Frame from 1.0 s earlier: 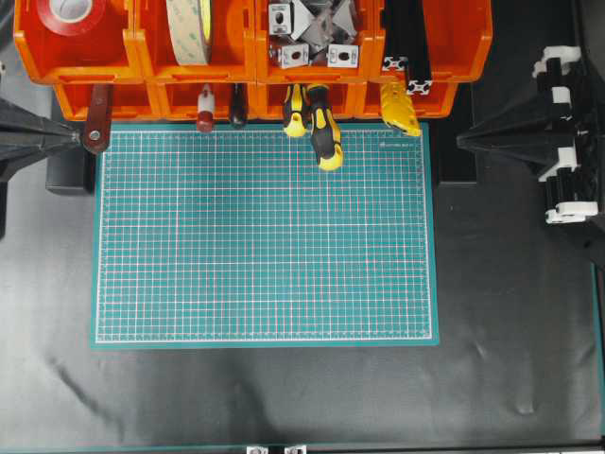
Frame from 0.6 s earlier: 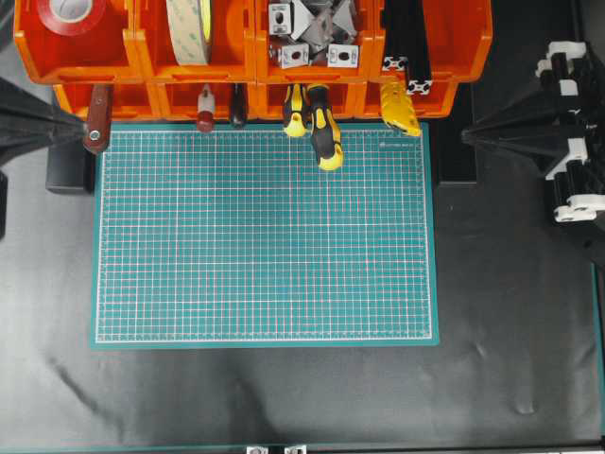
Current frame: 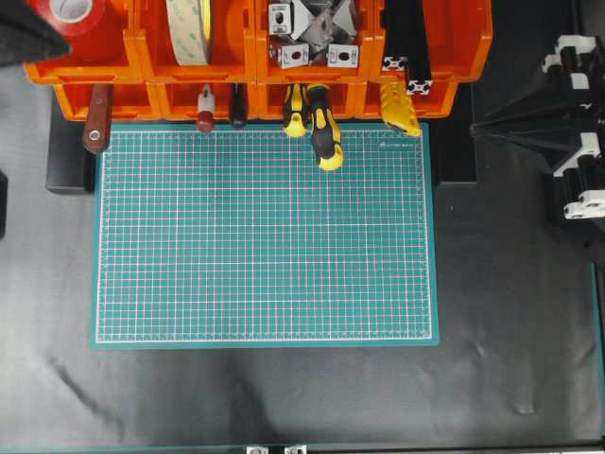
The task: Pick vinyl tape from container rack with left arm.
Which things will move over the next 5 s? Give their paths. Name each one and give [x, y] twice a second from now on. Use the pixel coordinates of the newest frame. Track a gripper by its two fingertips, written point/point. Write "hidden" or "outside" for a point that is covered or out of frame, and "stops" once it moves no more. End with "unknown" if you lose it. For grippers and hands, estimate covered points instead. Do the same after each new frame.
red vinyl tape roll: [71, 8] [71, 8] [71, 6] [68, 7] [65, 8] hidden [149, 151] [191, 196] [233, 242] [245, 253] [247, 251]
robot's left gripper: [71, 43]/[71, 59] outside/[69, 74] outside/[82, 71] [81, 2]/[85, 77] [83, 25]/[84, 49] outside/[80, 1] [149, 167]/[144, 195] [222, 265]/[217, 285] [237, 267]/[233, 286] [249, 252]/[244, 282] [249, 231]/[238, 298]
robot's right gripper: [483, 127]/[481, 115] [492, 122]/[491, 110] [492, 123]/[490, 111] [491, 123]/[490, 111] [490, 124]/[488, 112] [495, 121]/[493, 109] [499, 119]/[497, 107] [509, 114]/[507, 102] stops

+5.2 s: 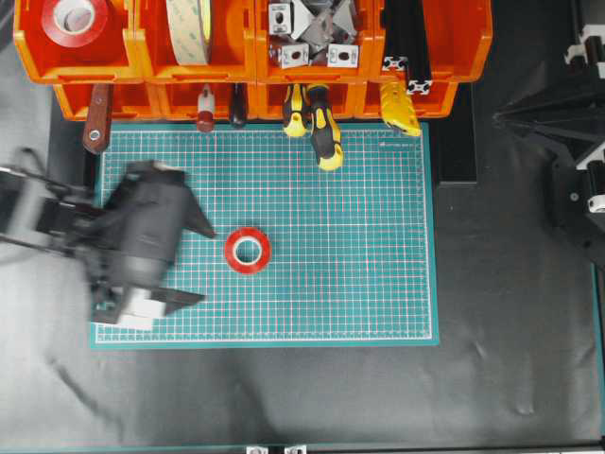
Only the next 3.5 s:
robot's left gripper: [213, 230]/[200, 302] [96, 181]/[72, 264] [7, 137]/outside outside outside [22, 142]/outside [30, 141]/[4, 223] [28, 140]/[1, 222]
robot's right gripper: [508, 114]/[506, 102] [507, 116]/[505, 104] [510, 115]/[508, 103] [513, 116]/[511, 104] [513, 118]/[511, 106] [502, 140]/[500, 128] [502, 144]/[500, 132] [501, 145]/[499, 133]

